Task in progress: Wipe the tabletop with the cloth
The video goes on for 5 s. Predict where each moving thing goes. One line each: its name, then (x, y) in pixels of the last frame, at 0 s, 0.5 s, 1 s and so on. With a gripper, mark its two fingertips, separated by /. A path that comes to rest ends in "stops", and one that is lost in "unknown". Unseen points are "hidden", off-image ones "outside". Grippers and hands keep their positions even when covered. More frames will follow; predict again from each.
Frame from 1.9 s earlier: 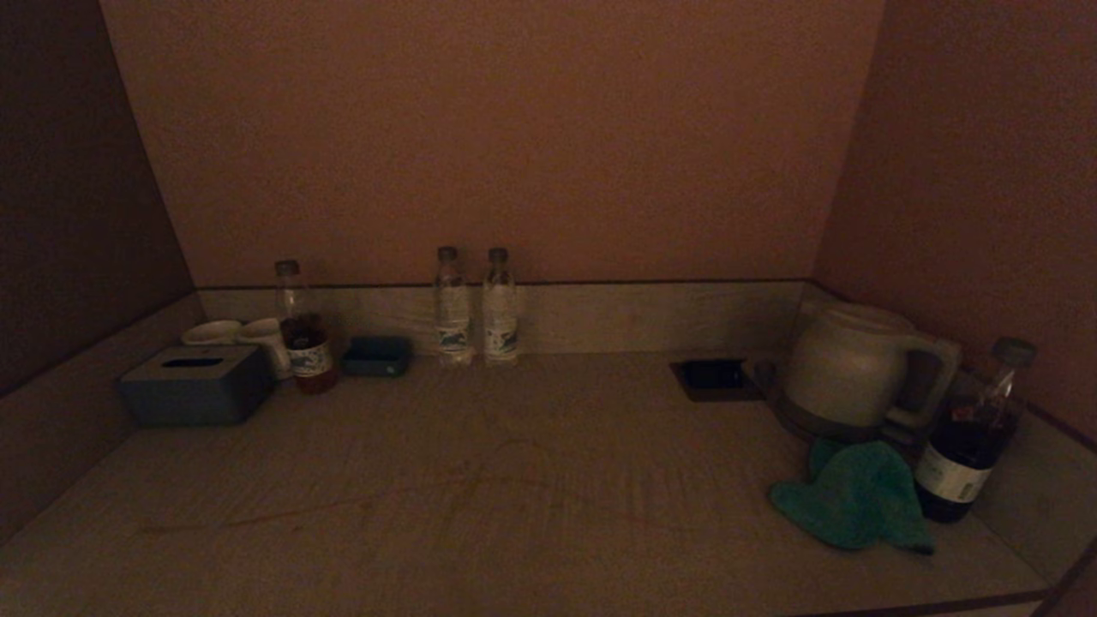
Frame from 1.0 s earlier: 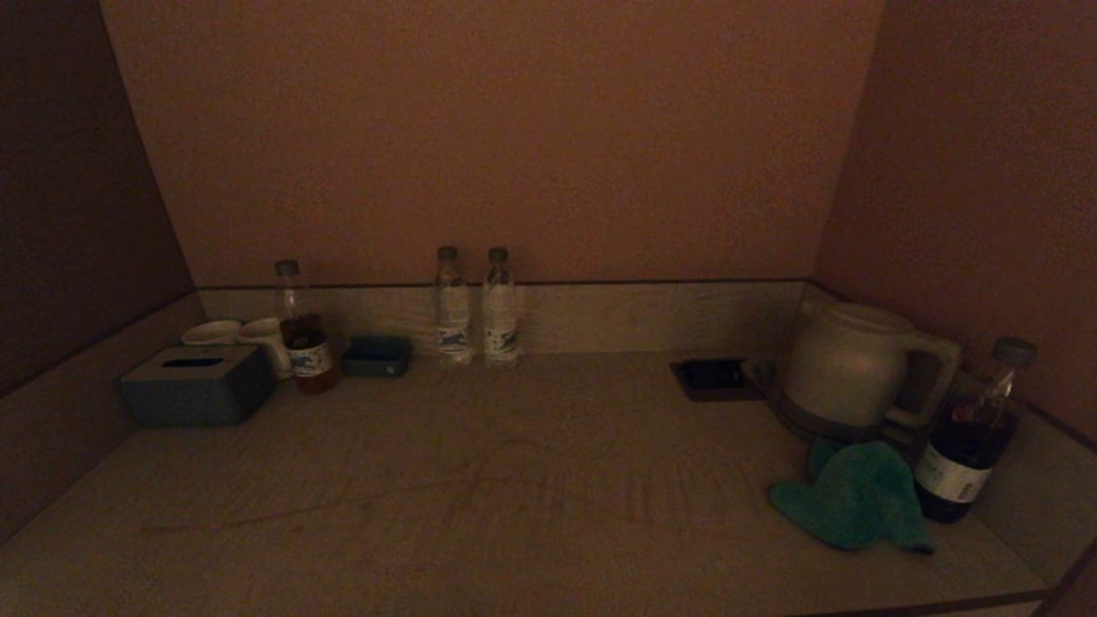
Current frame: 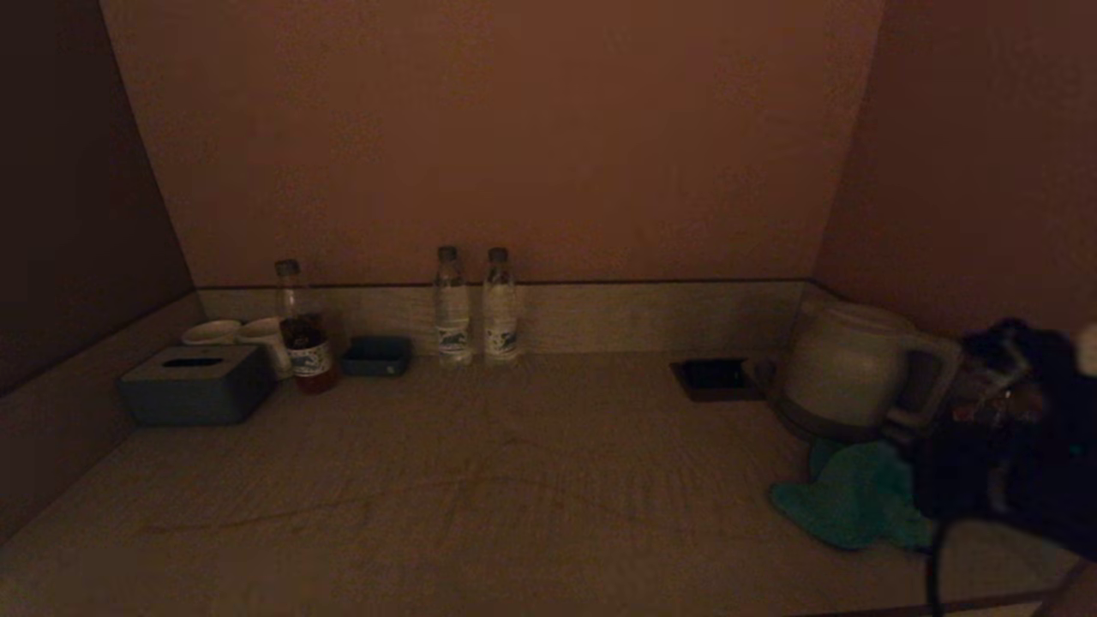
teal cloth: (855, 495) (855, 495) (855, 495) (855, 495) (855, 495) (855, 495) (847, 485) (824, 432) (777, 407) (741, 408) (722, 419)
black robot gripper: (891, 449)/(951, 416) (813, 419)/(882, 409) (823, 437)/(893, 432) (828, 464)/(894, 459) (835, 480)/(879, 476) (844, 485)/(862, 483) (838, 468)/(854, 466) (808, 396)/(823, 391) (768, 372)/(784, 364) (732, 374)/(748, 366) (712, 390)/(728, 385)

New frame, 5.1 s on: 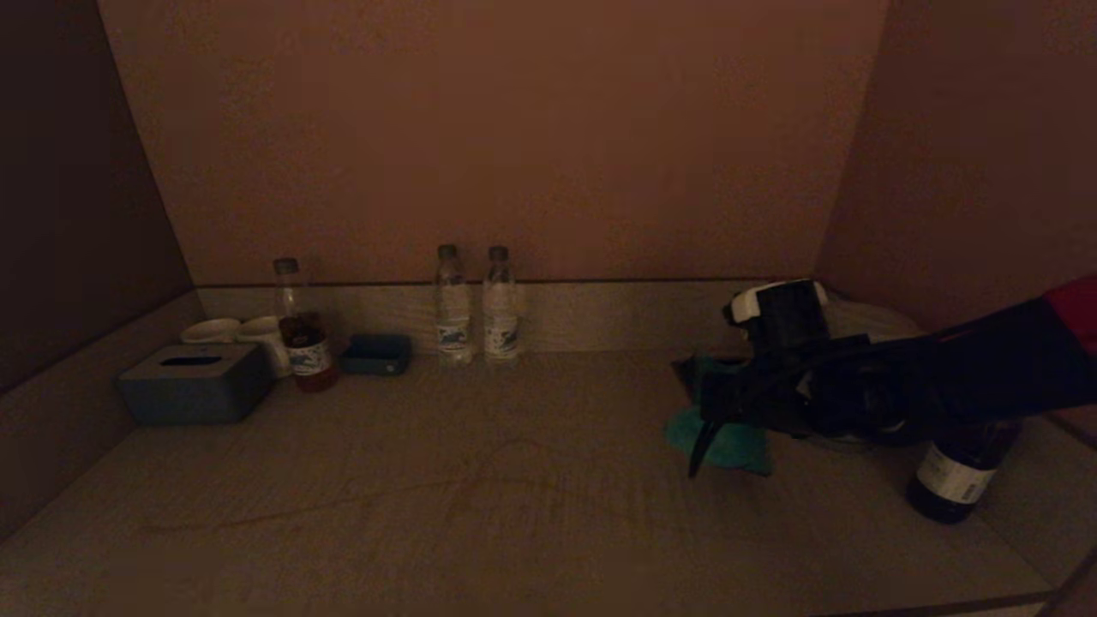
teal cloth: (720, 420) (738, 458) (742, 488) (696, 511) (654, 512) (644, 510) (697, 510) (738, 509) (747, 513) (757, 517) (733, 518)
black robot gripper: (710, 392)/(725, 387) (723, 433)/(738, 428) (725, 467)/(740, 462) (680, 488)/(696, 481) (639, 487)/(655, 480) (633, 485)/(648, 478) (680, 484)/(696, 478) (718, 482)/(733, 477) (728, 487)/(744, 481) (739, 491)/(754, 485) (717, 494)/(733, 487)

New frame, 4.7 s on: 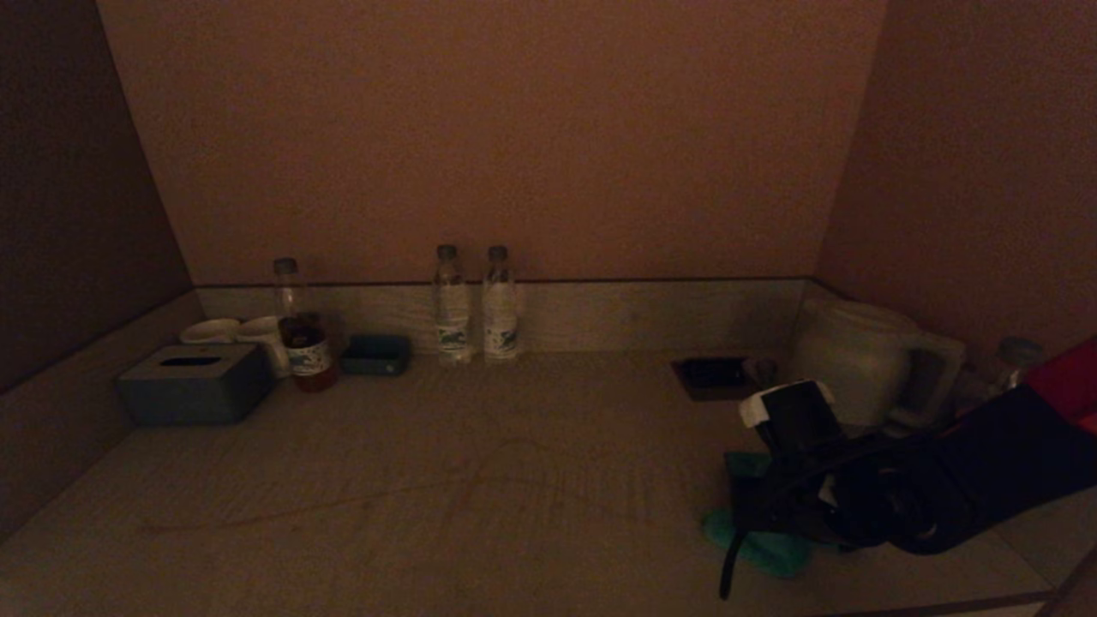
teal cloth: (761, 519) (708, 517) (667, 514) (632, 511) (622, 514) (630, 518) (689, 516) (707, 503) (722, 490) (737, 477) (745, 468)
black robot gripper: (744, 494)/(759, 487) (694, 494)/(709, 487) (654, 491)/(669, 484) (619, 488)/(634, 482) (611, 492)/(626, 485) (620, 496)/(635, 489) (677, 494)/(692, 487) (698, 478)/(713, 471) (710, 468)/(726, 462) (722, 459)/(737, 455) (728, 452)/(744, 449)

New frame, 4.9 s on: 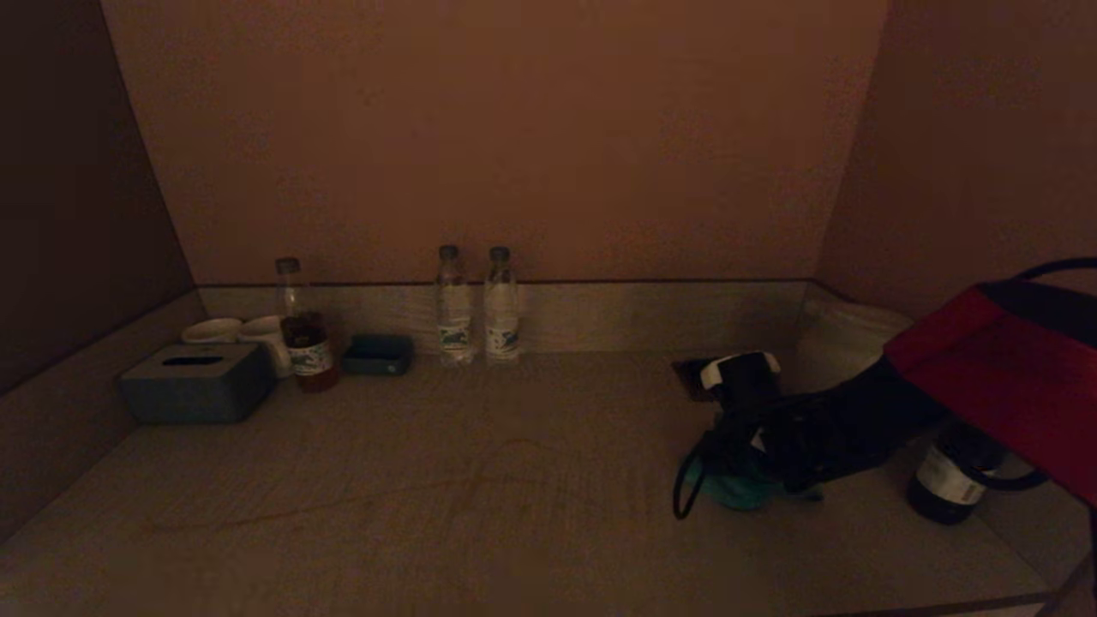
teal cloth: (747, 468) (738, 468) (708, 464) (624, 451) (564, 445) (527, 445) (480, 473) (483, 487) (565, 475) (634, 471) (663, 472)
black robot gripper: (730, 452)/(746, 449) (723, 452)/(739, 449) (696, 449)/(711, 446) (614, 438)/(629, 434) (553, 435)/(568, 430) (510, 442)/(525, 435) (463, 474)/(478, 466) (466, 488)/(481, 480) (550, 474)/(565, 466) (622, 462)/(638, 456) (654, 459)/(670, 454)

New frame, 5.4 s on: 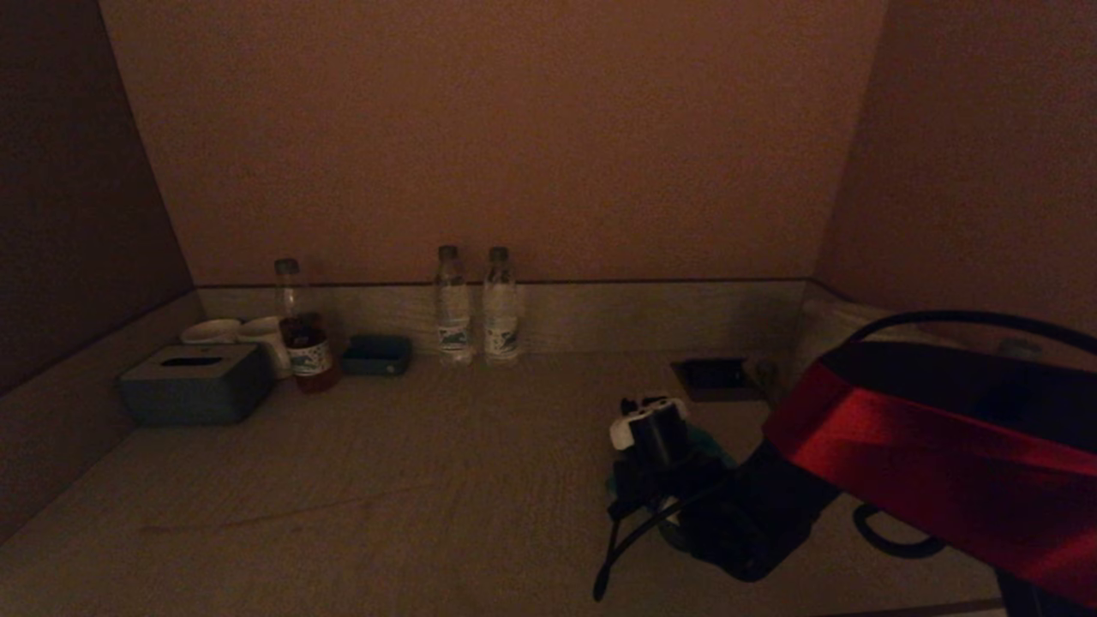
teal cloth: (665, 473) (592, 464) (519, 456) (500, 450) (495, 440) (515, 420) (553, 423) (591, 426) (673, 445) (767, 467) (767, 469)
black robot gripper: (656, 459)/(672, 454) (579, 458)/(595, 452) (502, 458)/(518, 451) (481, 453)/(496, 447) (476, 443)/(491, 437) (499, 421)/(514, 414) (540, 418)/(555, 412) (581, 415)/(597, 410) (665, 433)/(680, 428) (759, 455)/(774, 452) (757, 457)/(772, 454)

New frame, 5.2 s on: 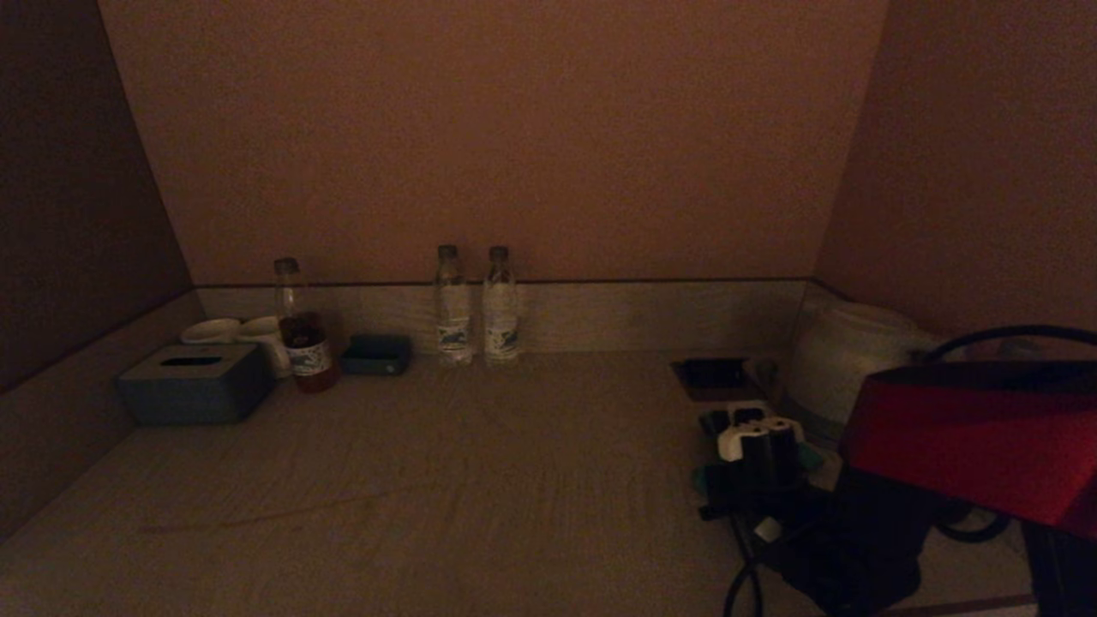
teal cloth: (747, 466) (644, 442) (598, 430) (562, 398) (539, 385) (534, 421) (530, 449) (497, 463) (428, 498) (399, 514) (389, 519)
black robot gripper: (737, 454)/(752, 451) (639, 430)/(654, 427) (590, 419)/(605, 414) (553, 380)/(569, 375) (530, 362)/(546, 357) (525, 400)/(541, 395) (521, 431)/(537, 425) (490, 444)/(505, 438) (421, 477)/(437, 470) (392, 491)/(407, 485) (381, 497)/(396, 490)

